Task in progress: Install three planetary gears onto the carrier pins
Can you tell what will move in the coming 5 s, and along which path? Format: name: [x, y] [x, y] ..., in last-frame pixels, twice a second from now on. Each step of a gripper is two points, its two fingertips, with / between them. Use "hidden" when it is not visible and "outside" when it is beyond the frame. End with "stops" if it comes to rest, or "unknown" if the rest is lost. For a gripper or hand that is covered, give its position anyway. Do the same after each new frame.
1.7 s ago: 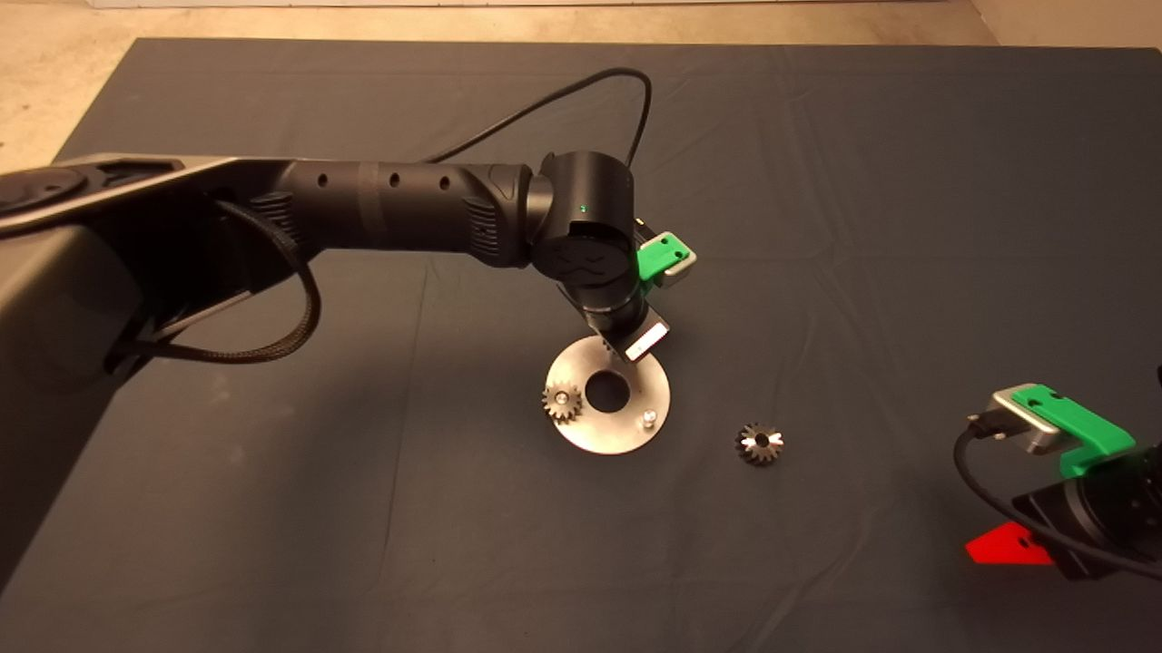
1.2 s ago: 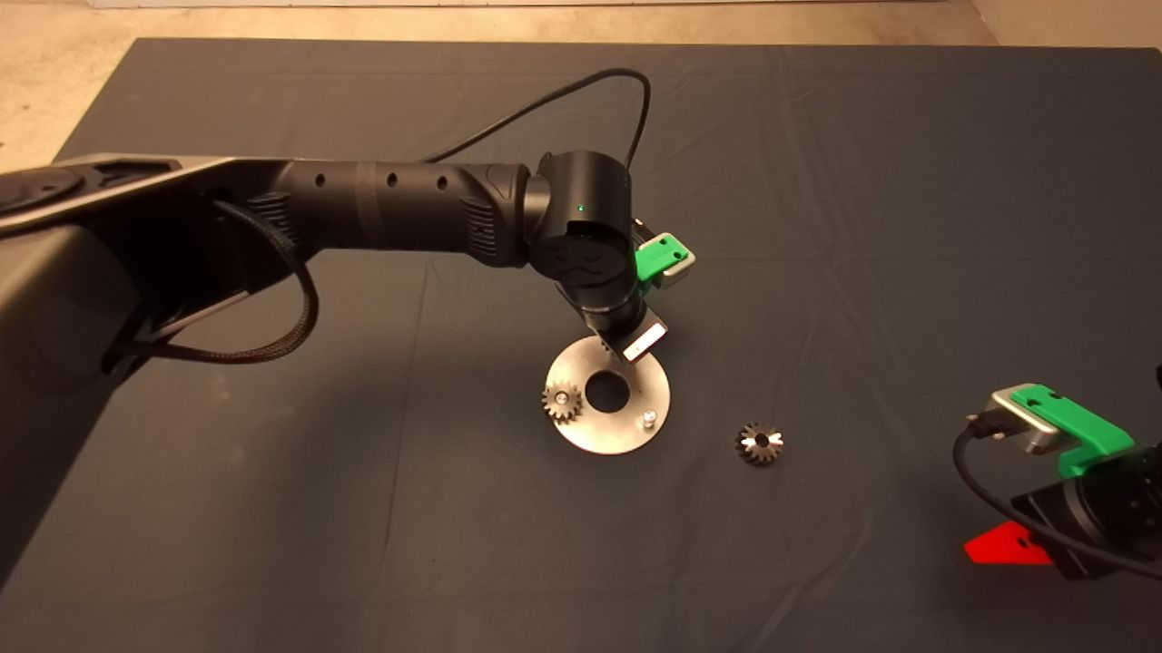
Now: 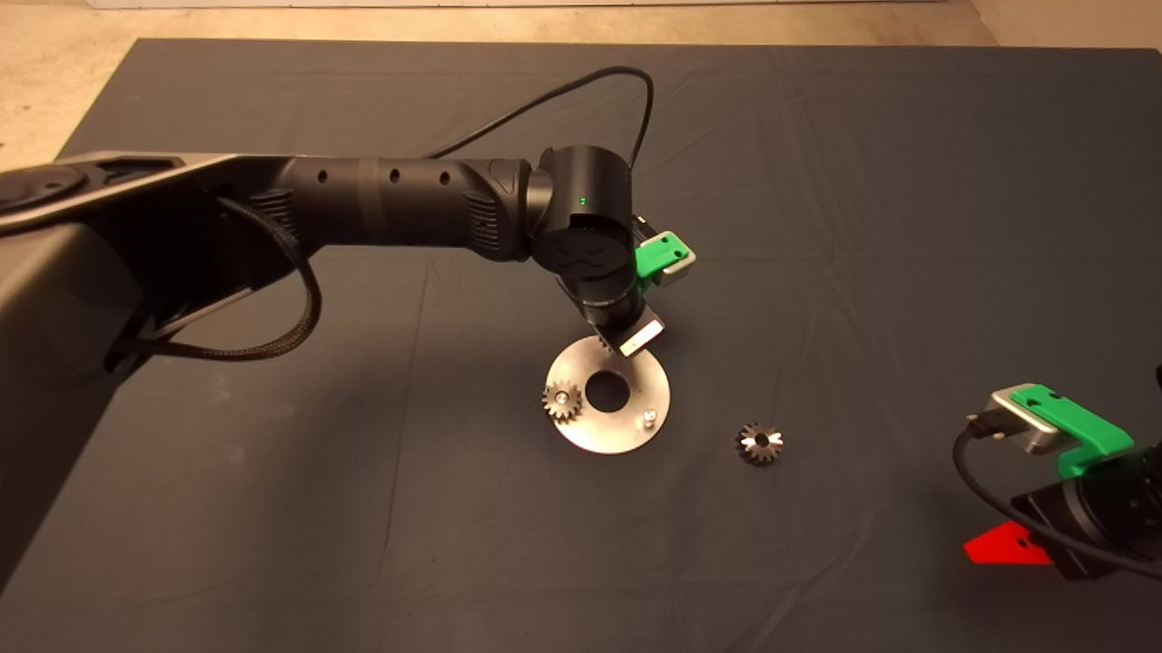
robot's left gripper: [607, 323]/[617, 334] [590, 326]/[601, 337] [590, 327]/[600, 337] [590, 326]/[602, 338] [591, 327]/[607, 344] [589, 326]/[609, 347] [554, 327]/[581, 356] [476, 312]/[516, 351] [401, 420]/[455, 455] [384, 456]/[445, 479] [383, 463]/[444, 486]
robot's right gripper: [975, 547]/[1031, 529] [971, 547]/[1026, 529] [970, 547]/[1025, 529] [971, 547]/[1025, 528] [971, 547]/[1025, 528] [971, 547]/[1025, 528] [932, 550]/[980, 523] [896, 551]/[943, 520] [846, 523]/[891, 488] [808, 491]/[855, 464] [787, 487]/[832, 461]

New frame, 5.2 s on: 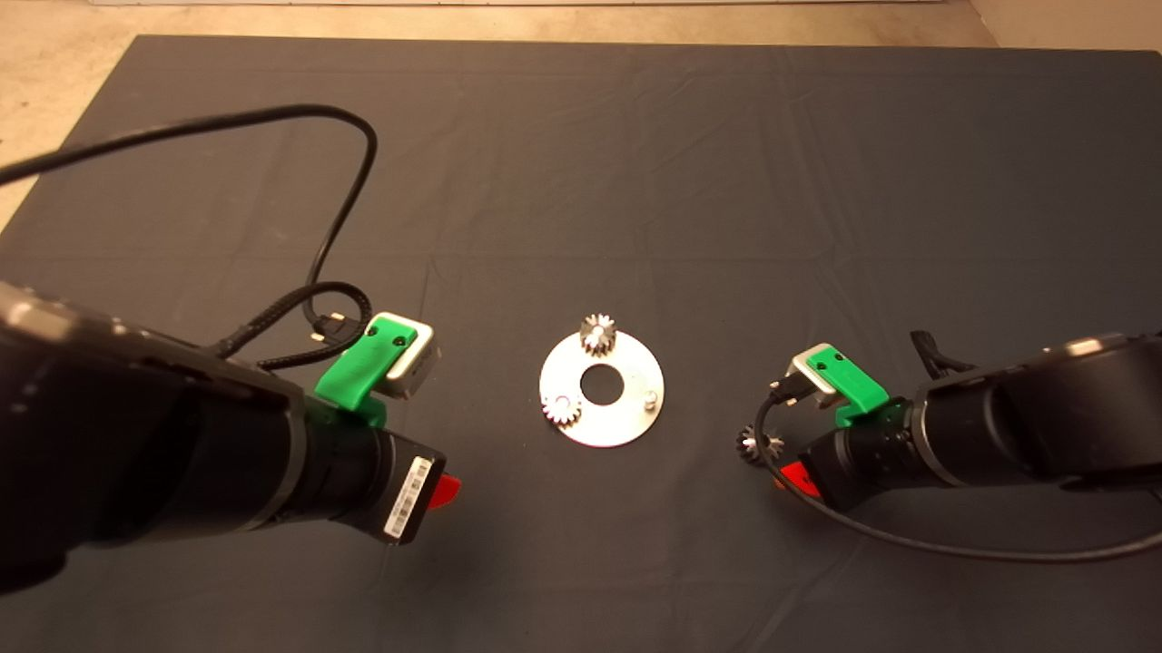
small metal gear: [761, 443] [761, 443] [761, 443] [761, 443] [761, 443] [761, 443] [761, 443] [761, 443] [761, 443] [759, 432] [737, 422]
robot's right gripper: [782, 475]/[827, 450] [765, 457]/[808, 433] [753, 463]/[795, 439] [748, 461]/[790, 437] [743, 458]/[782, 435] [747, 459]/[779, 441] [751, 458]/[777, 443] [752, 456]/[775, 442] [753, 455]/[774, 442] [754, 449]/[773, 437] [758, 408]/[778, 394]

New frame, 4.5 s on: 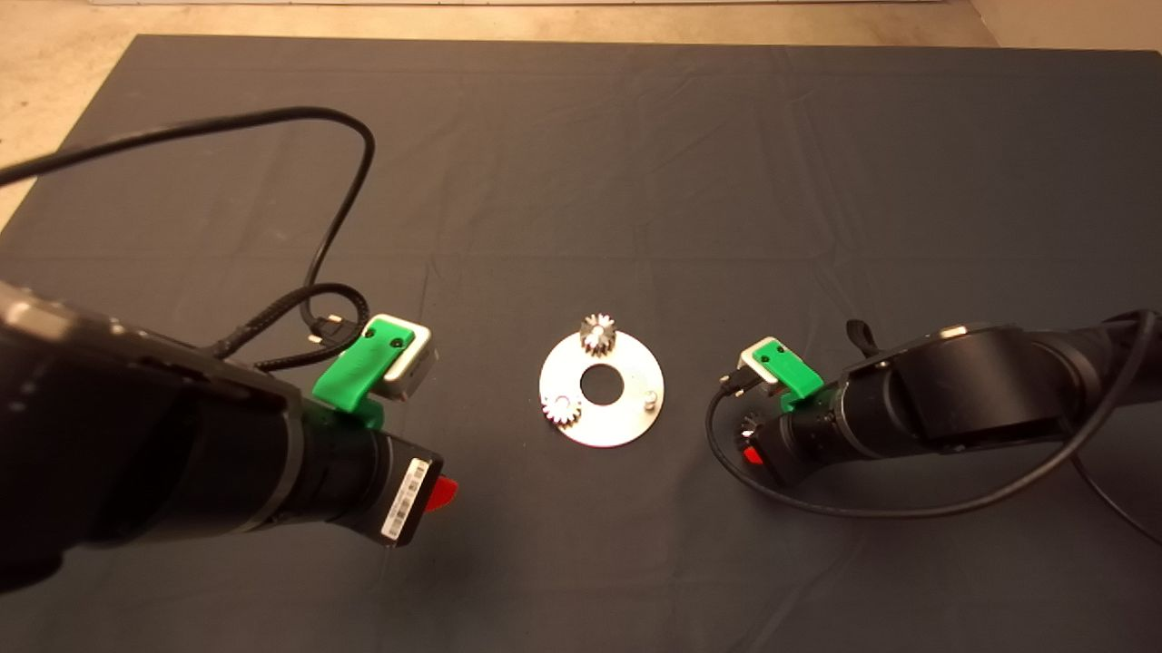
small metal gear: [759, 432] [735, 421] [712, 411] [689, 401] [674, 404] [664, 406] [660, 406] [657, 406] hidden hidden hidden
robot's right gripper: [754, 447]/[773, 435] [757, 407]/[776, 392] [712, 430]/[731, 412] [689, 419]/[708, 403] [671, 413]/[690, 397] [669, 427]/[687, 412] [667, 425]/[685, 410] [657, 422]/[675, 407] [649, 417]/[667, 402] [656, 392]/[674, 378] [656, 387]/[674, 372]

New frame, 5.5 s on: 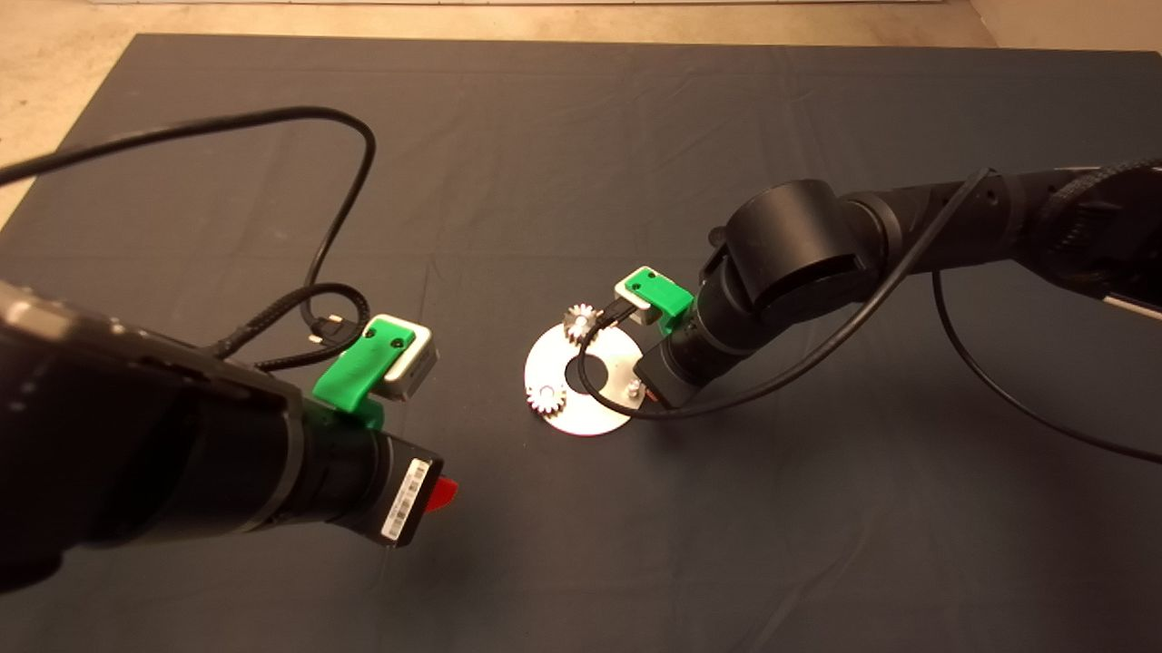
robot's right gripper: [656, 387]/[674, 372] [656, 387]/[674, 373] [652, 389]/[670, 374] [645, 402]/[663, 387] [642, 399]/[659, 385] [626, 390]/[644, 376] [625, 388]/[643, 374] [625, 388]/[643, 374] [624, 394]/[643, 379] [622, 392]/[645, 374] [645, 398]/[674, 376]

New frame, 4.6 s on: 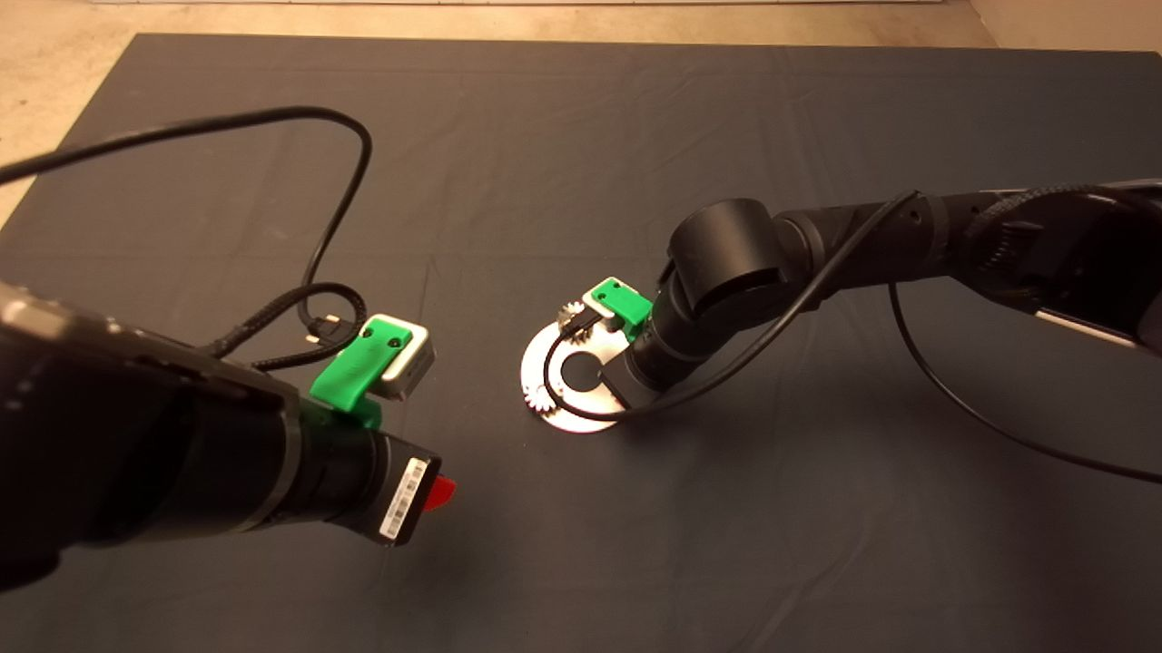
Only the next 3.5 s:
robot's left gripper: [377, 464]/[439, 487] [375, 463]/[437, 487] [376, 463]/[437, 488] [376, 485]/[436, 510] [377, 490]/[438, 512] [378, 491]/[439, 513] [384, 493]/[446, 514] [400, 497]/[462, 521]
robot's right gripper: [622, 394]/[646, 375] [658, 396]/[687, 374] [743, 457]/[780, 436] [786, 458]/[829, 442] [791, 462]/[834, 448] stops

